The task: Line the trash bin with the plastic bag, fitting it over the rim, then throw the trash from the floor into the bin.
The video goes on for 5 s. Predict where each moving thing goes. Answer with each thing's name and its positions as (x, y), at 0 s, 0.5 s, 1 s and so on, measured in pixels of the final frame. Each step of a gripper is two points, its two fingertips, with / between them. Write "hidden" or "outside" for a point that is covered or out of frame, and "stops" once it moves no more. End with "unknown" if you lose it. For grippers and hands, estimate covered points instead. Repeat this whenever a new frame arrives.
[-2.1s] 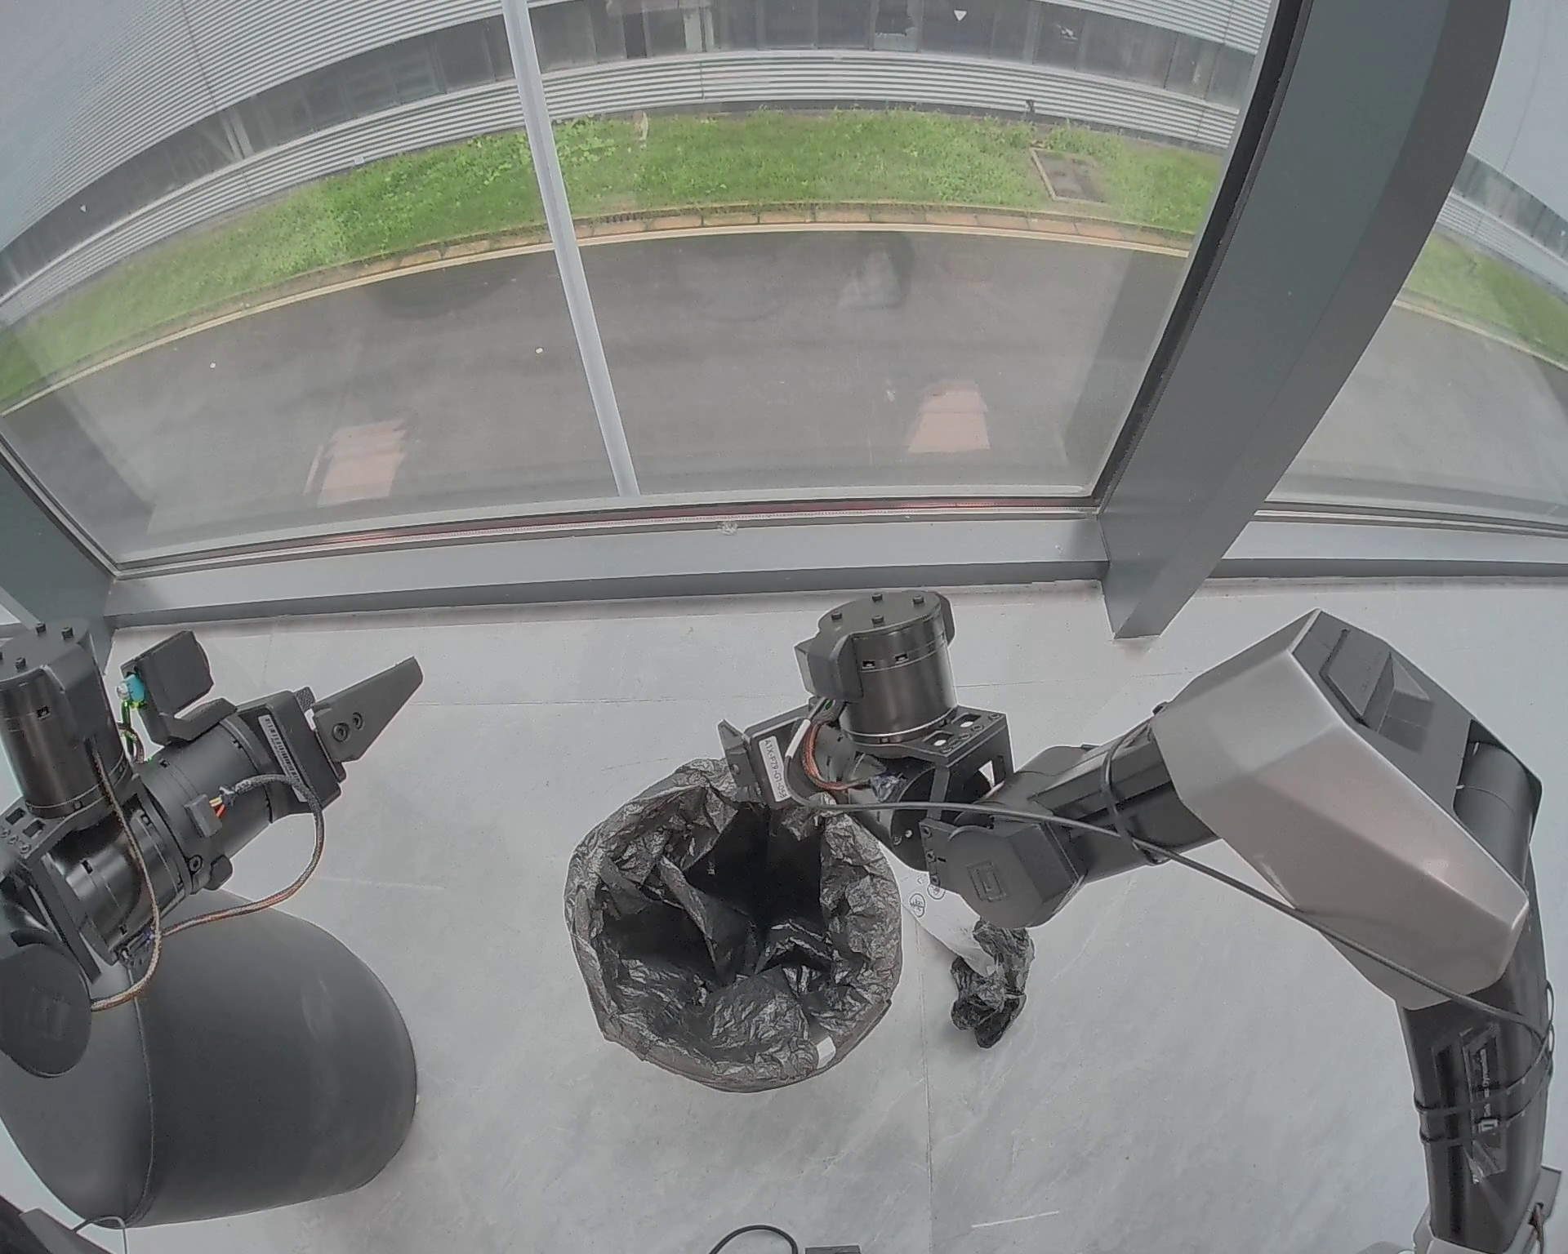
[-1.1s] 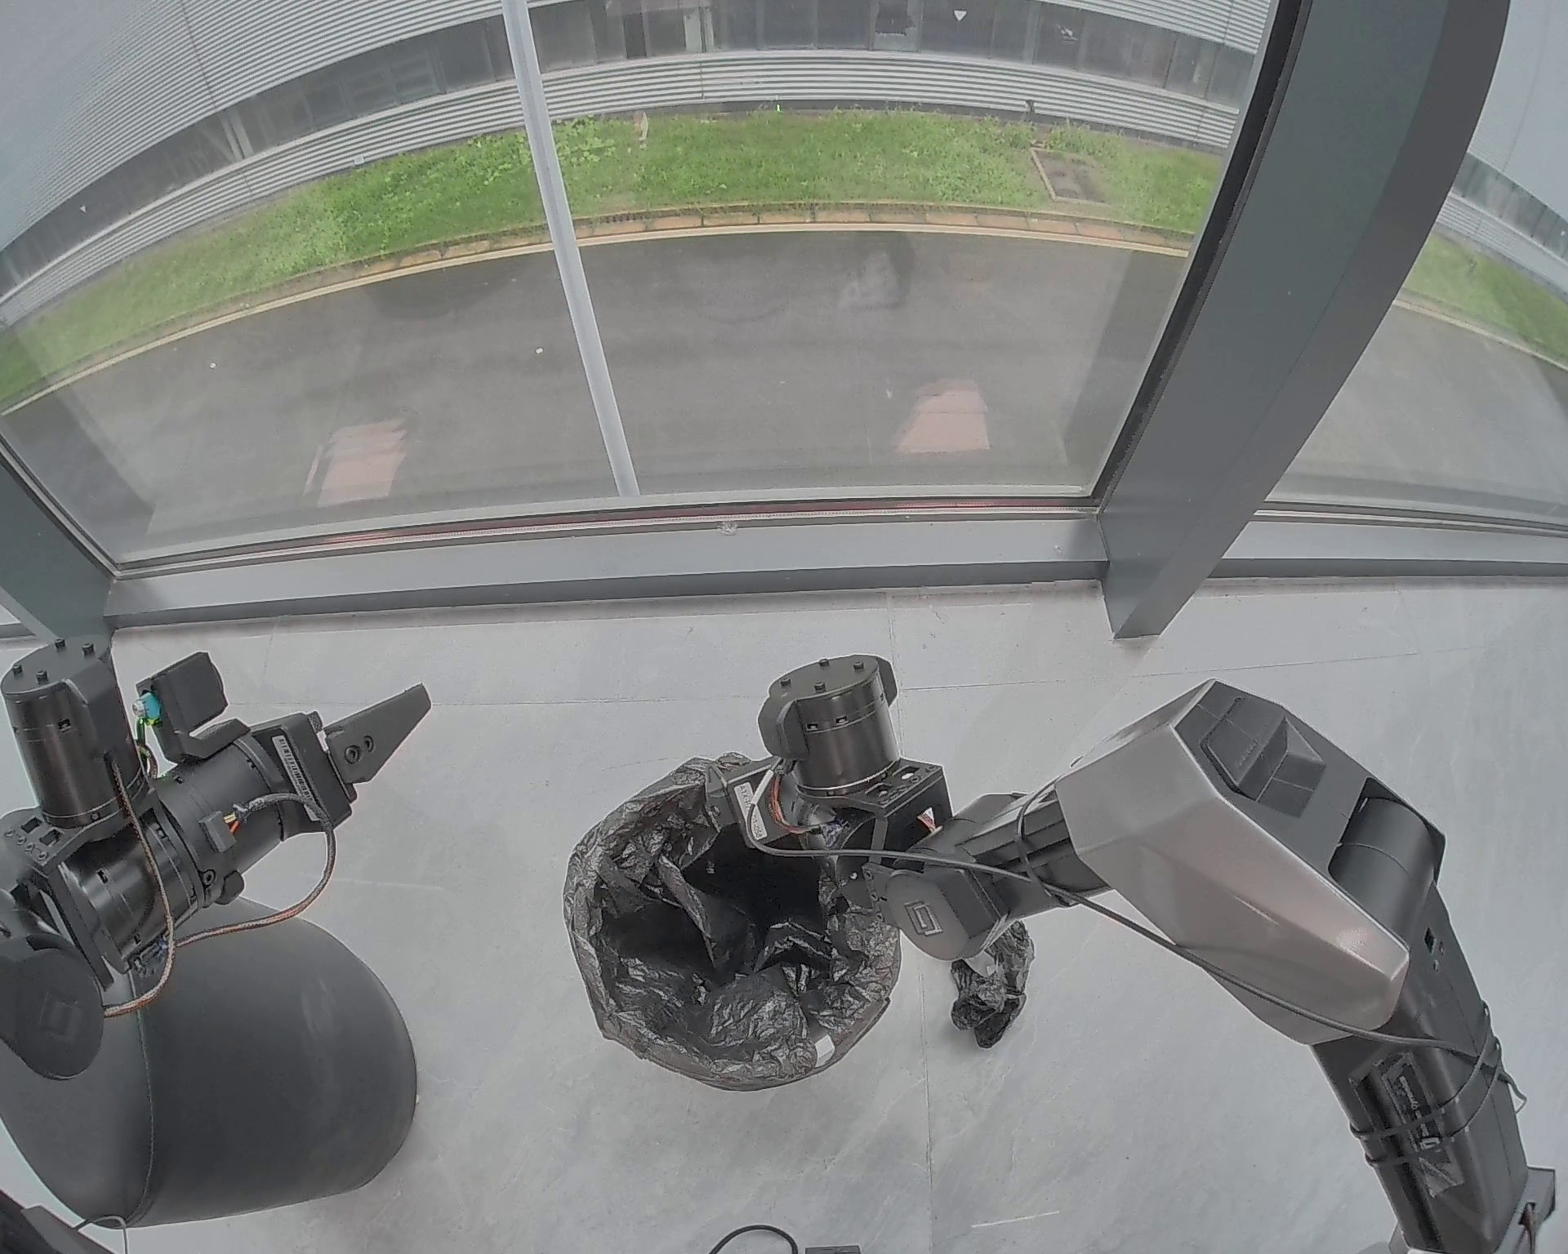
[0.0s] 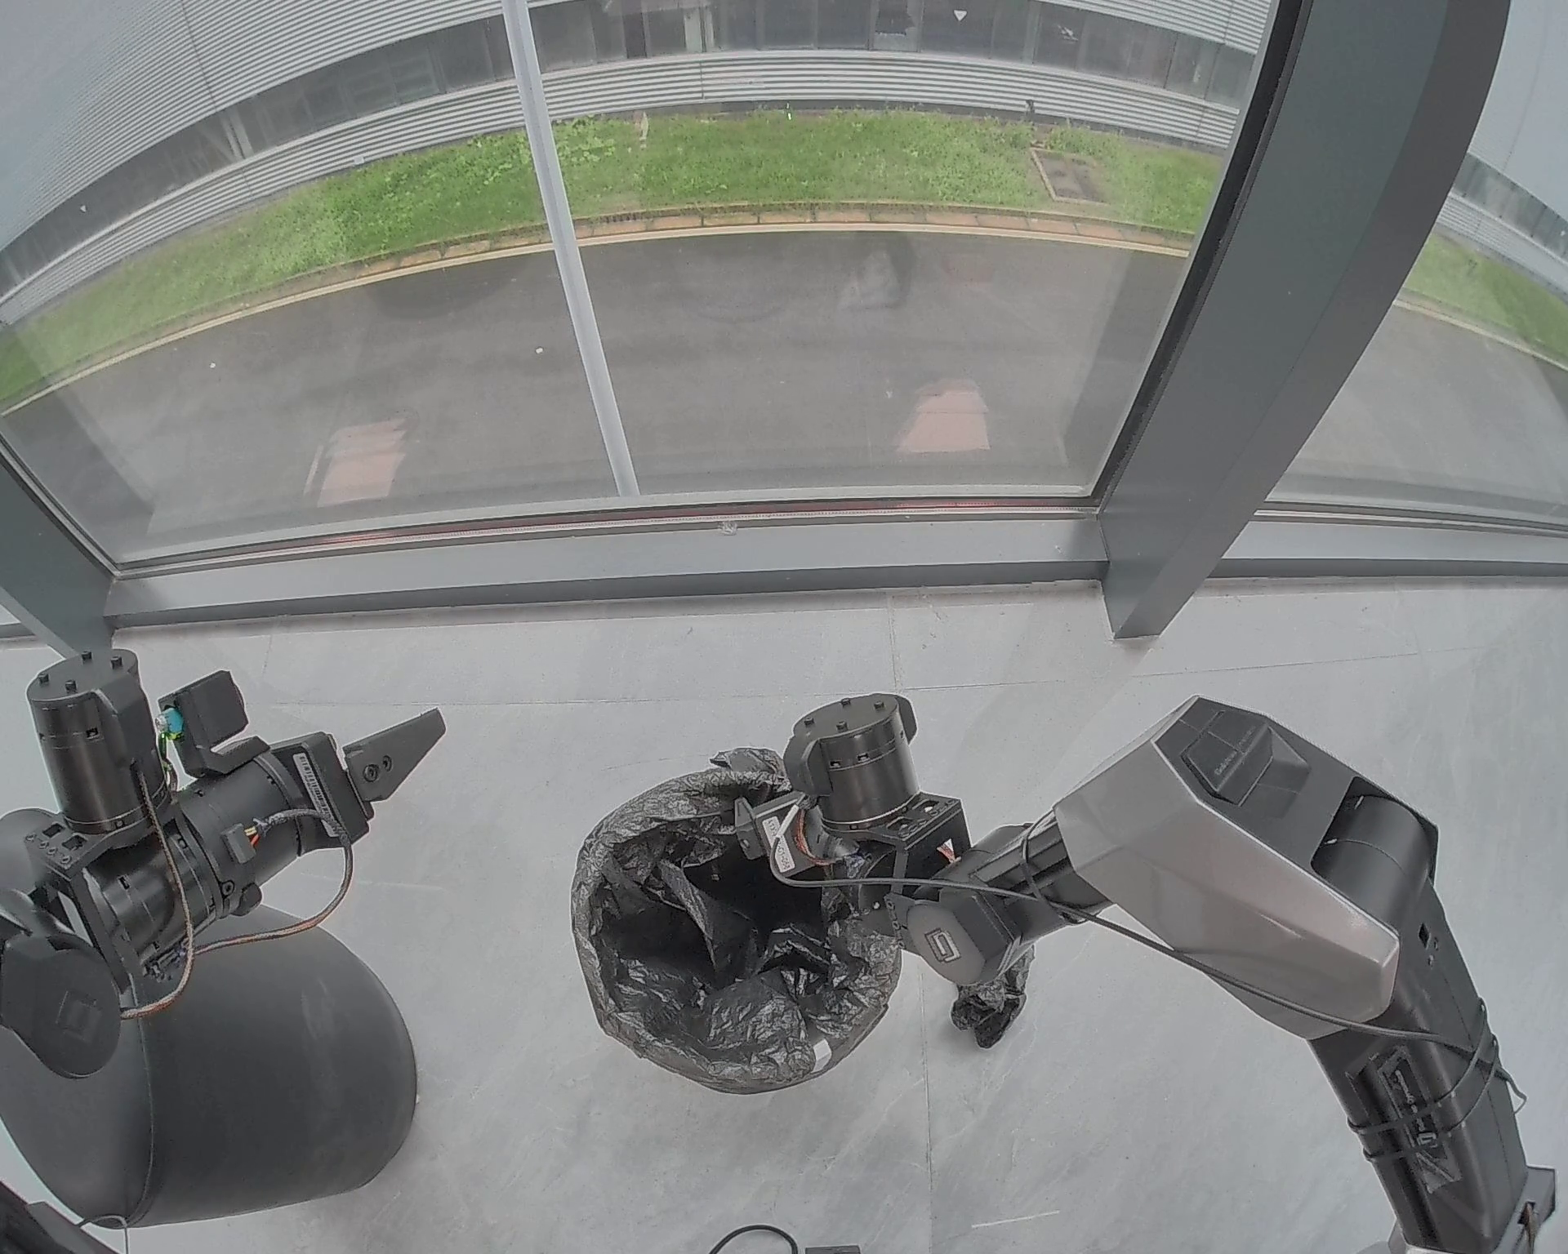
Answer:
robot's left gripper: (341, 748)/(441, 726) (342, 751)/(442, 728) (342, 754)/(442, 732) (345, 758)/(446, 737) (355, 766)/(456, 746) (368, 777)/(468, 759) (372, 784)/(472, 766) (387, 839)/(489, 829) (328, 898)/(430, 902) (258, 948)/(358, 958) (234, 954)/(329, 974)
robot's right gripper: (748, 801)/(859, 756) (750, 825)/(863, 776) (861, 866)/(974, 810) (919, 841)/(1018, 784) (897, 799)/(990, 747) (893, 806)/(981, 757) (890, 810)/(978, 767) (897, 870)/(983, 827) (915, 885)/(1000, 842) (920, 910)/(1003, 866) (929, 955)/(1010, 911)

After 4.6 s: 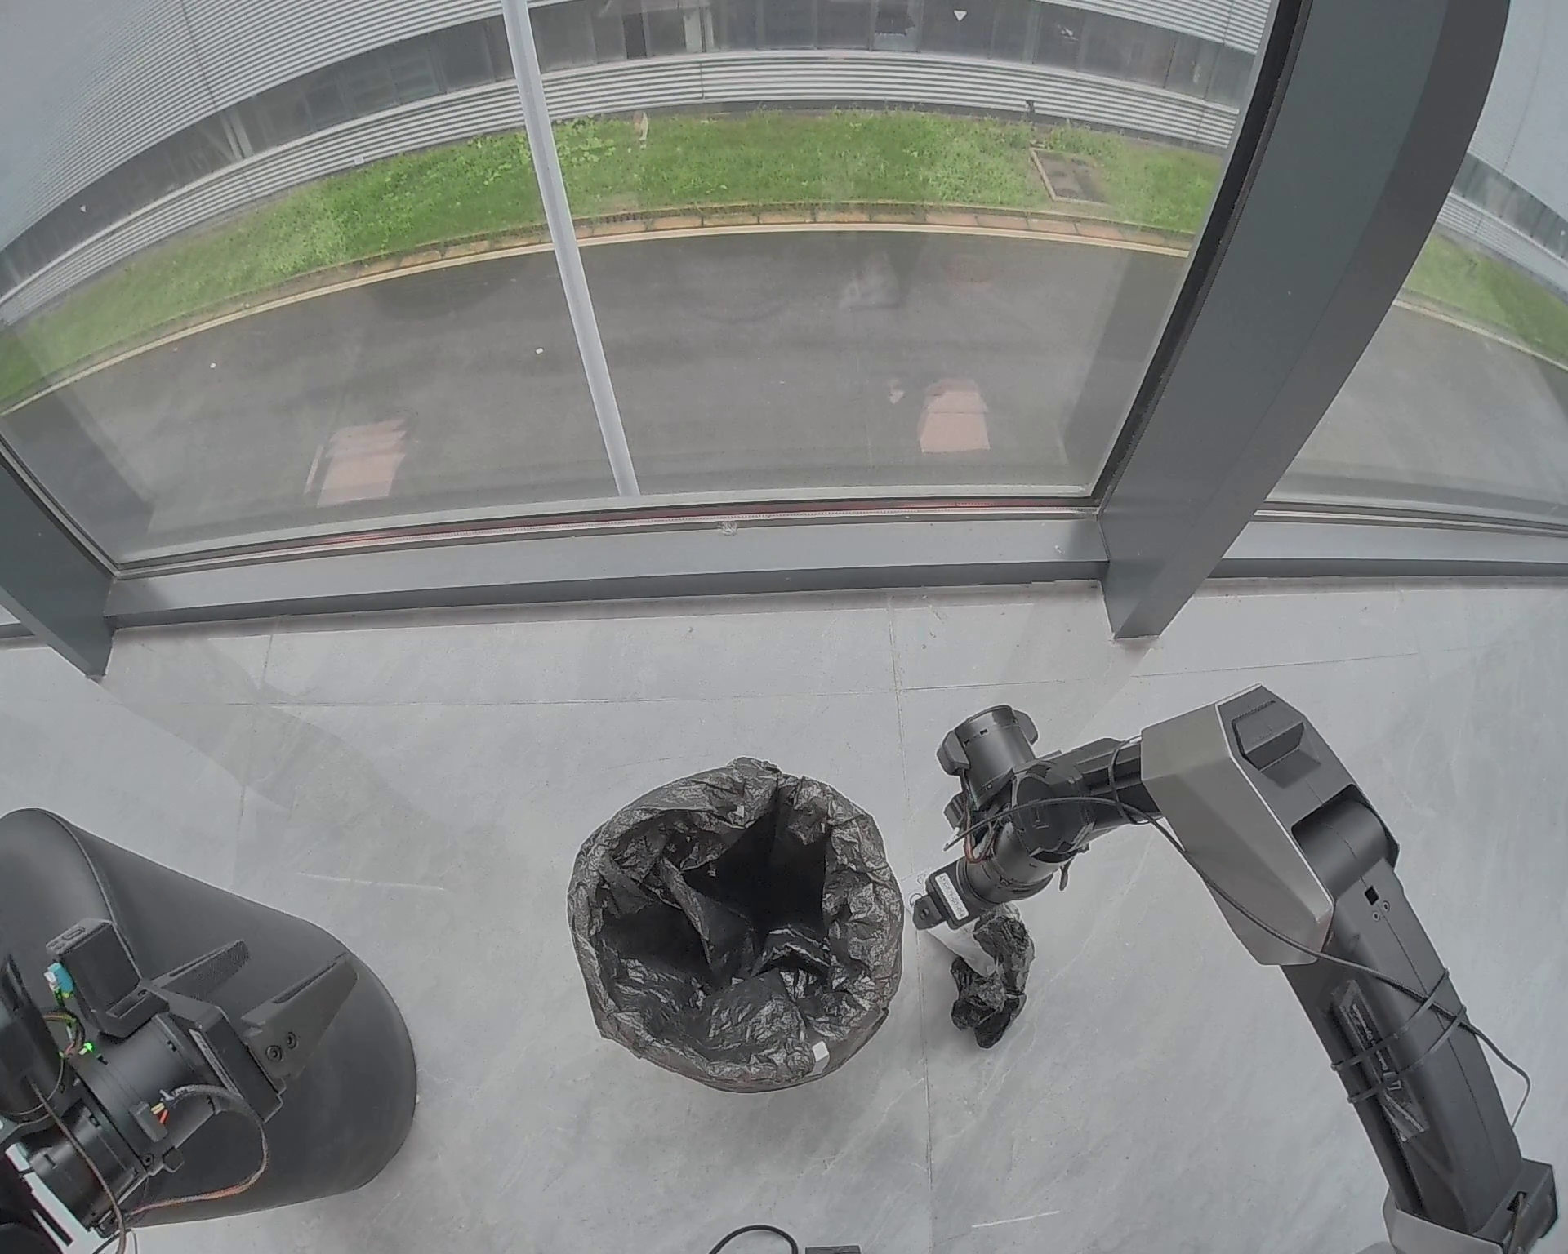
crumpled black and white plastic trash: (975, 950) (968, 954) (965, 955) (979, 951) (1002, 945) (1025, 938) (1006, 950) (917, 998) (836, 1007) (795, 971) (735, 916)
robot's left gripper: (252, 954)/(351, 967) (232, 953)/(326, 973) (228, 960)/(321, 980) (221, 969)/(312, 993) (156, 1023)/(250, 1061) (80, 1060)/(180, 1097) (60, 1057)/(163, 1102) (91, 1072)/(206, 1141) (69, 1064)/(174, 1114) (71, 1065)/(182, 1120) (75, 1065)/(188, 1125)
robot's right gripper: (922, 920)/(1005, 876) (929, 957)/(1011, 914) (937, 968)/(1022, 932) (987, 942)/(993, 940) (1027, 931)/(1033, 929) (1093, 933)/(1100, 931) (1053, 915)/(1061, 911) (968, 974)/(977, 967) (869, 977)/(879, 971) (854, 964)/(864, 958) (779, 897)/(788, 892)

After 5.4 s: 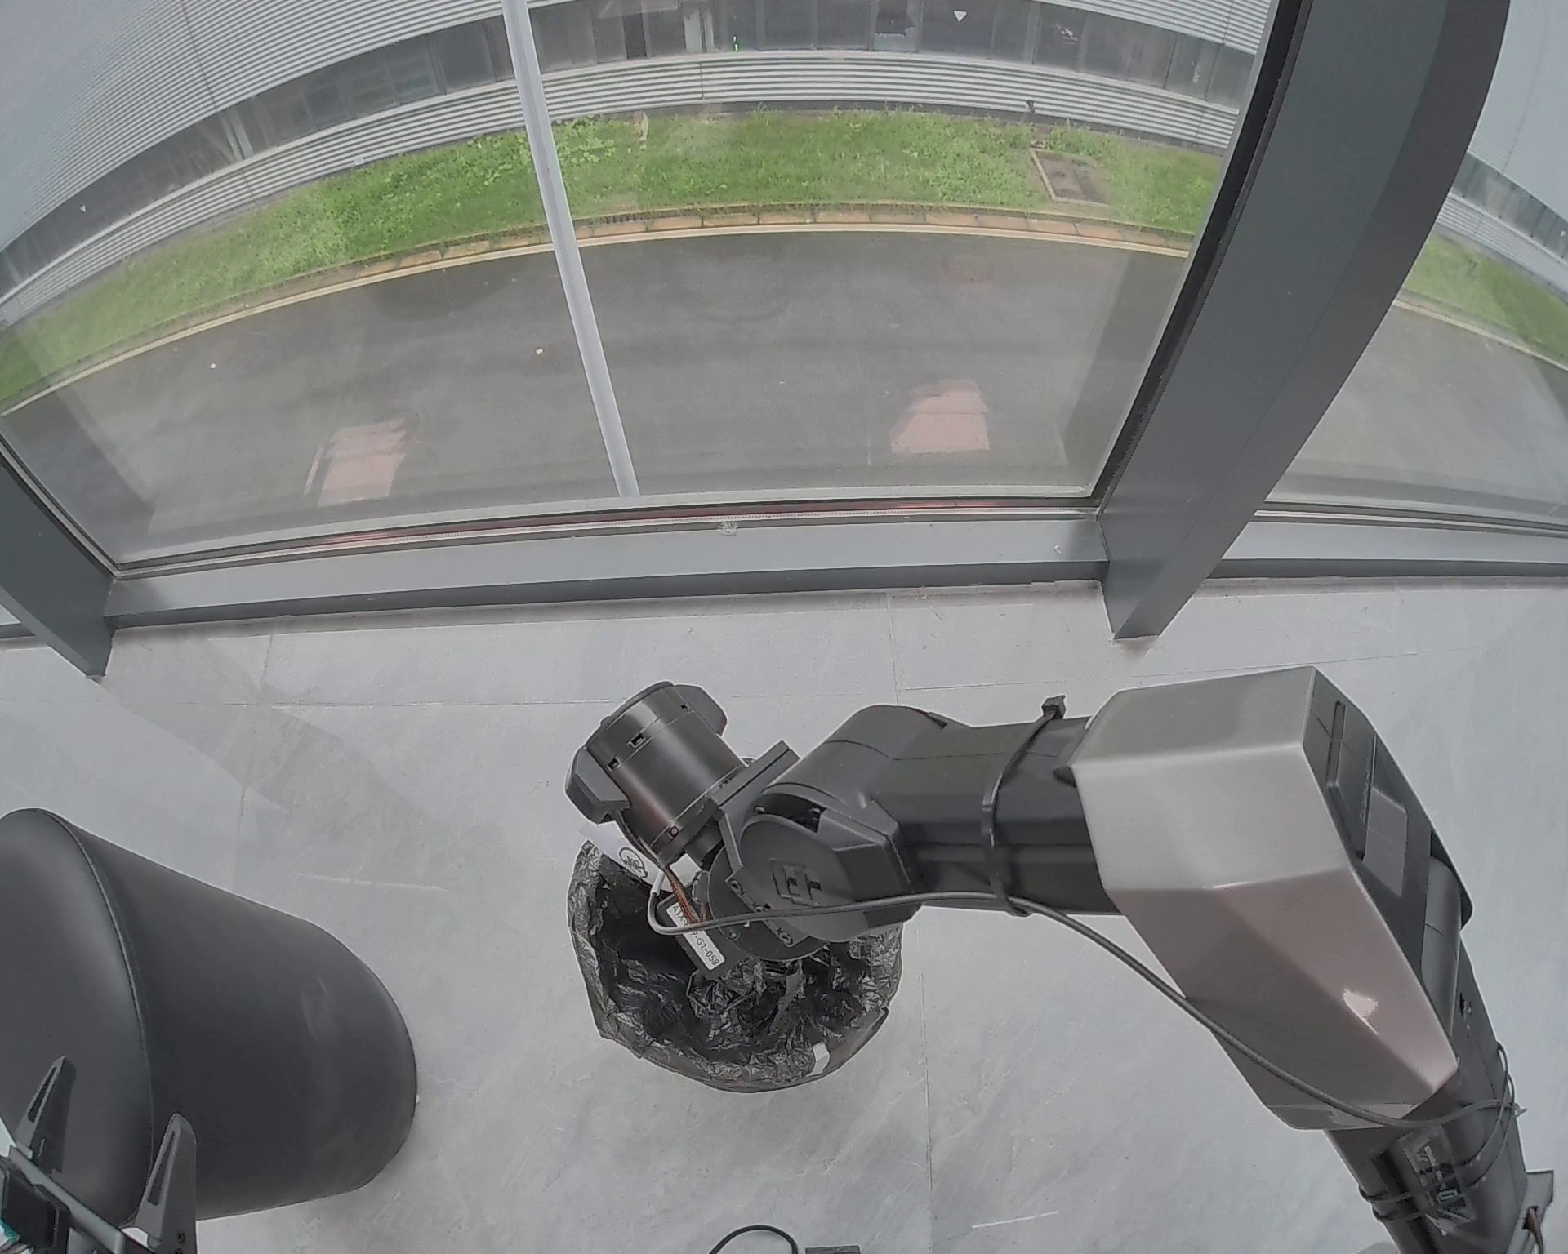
crumpled black and white plastic trash: (708, 926) (710, 933) (730, 936) (745, 938) stops
robot's right gripper: (752, 889)/(759, 884) (750, 892)/(757, 887) (695, 924)/(809, 847) (708, 918)/(788, 864) (724, 896)/(729, 893) (702, 878)/(706, 874) (746, 879)/(750, 875) (762, 901)/(766, 898) (765, 908)/(768, 905) (759, 900)/(763, 897) (694, 806)/(698, 803)

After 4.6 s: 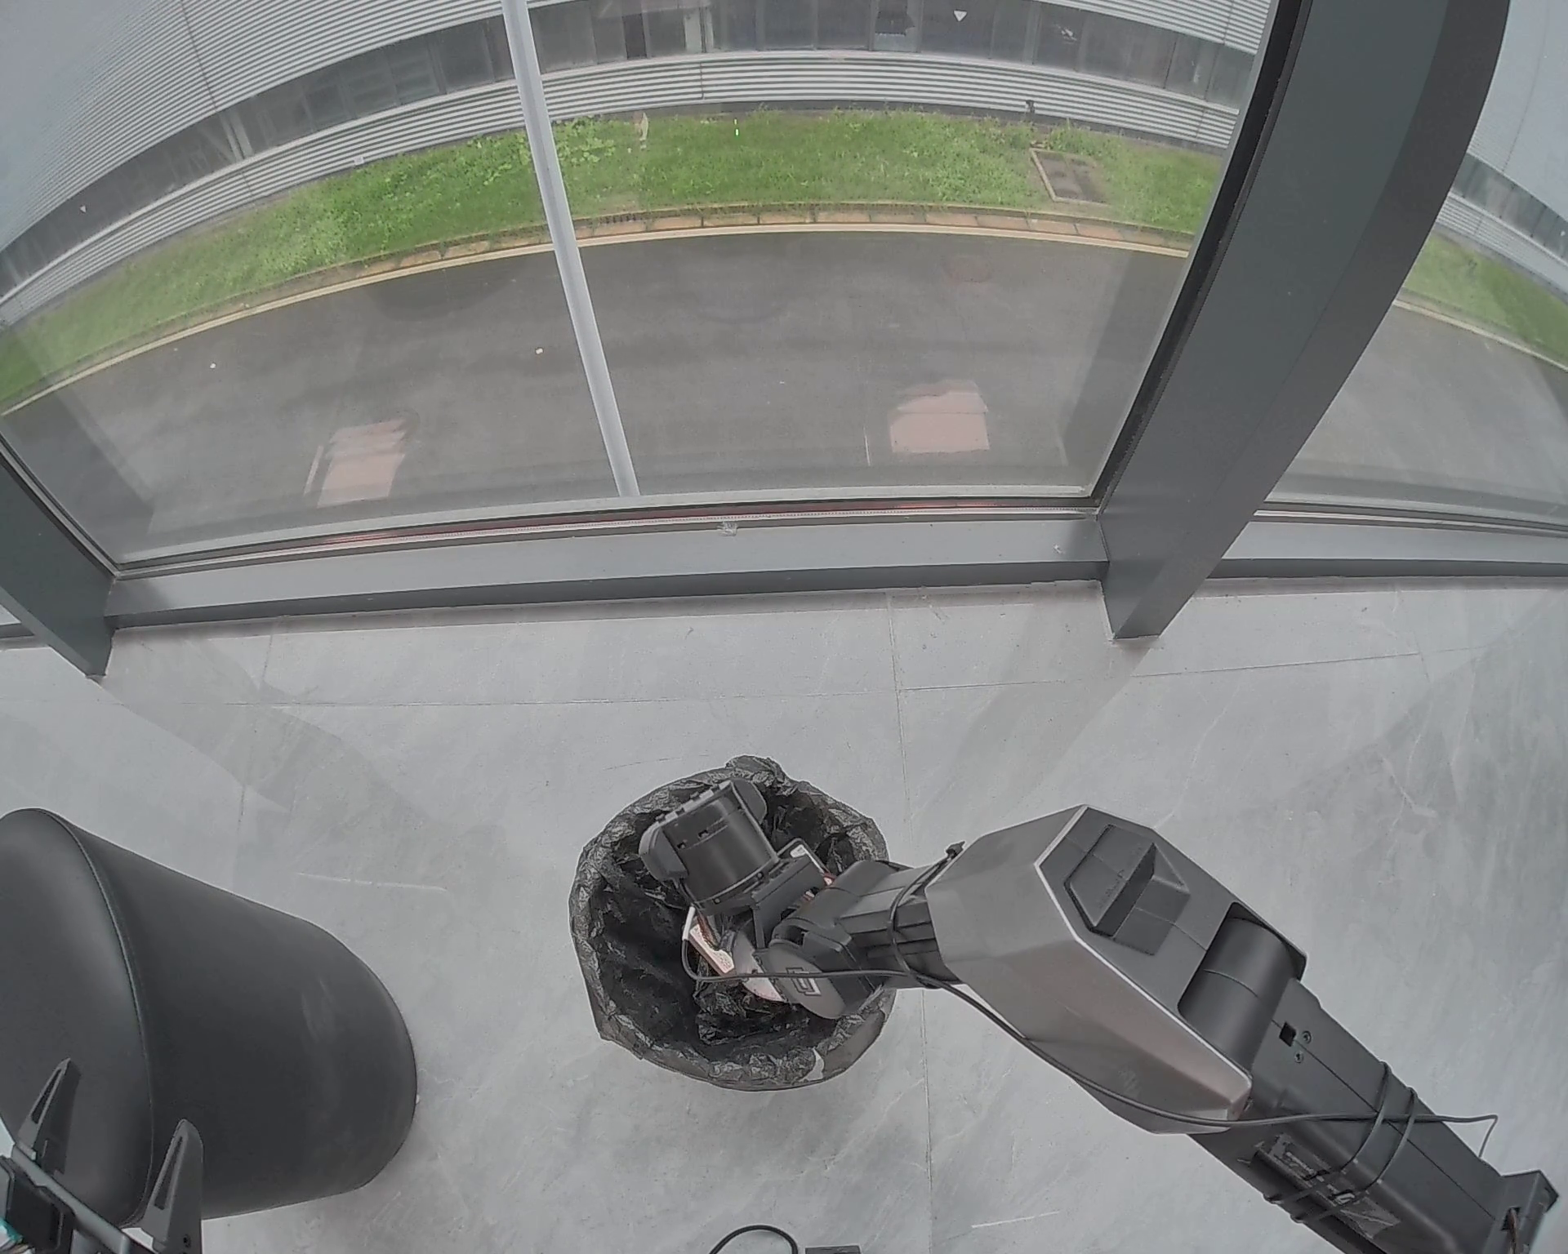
robot's right gripper: (750, 887)/(754, 884) (689, 770)/(694, 766) (747, 606)/(753, 601) (1247, 473)/(1252, 467) outside outside outside outside outside (1527, 1020)/(1531, 1017) (1526, 1018)/(1530, 1016)

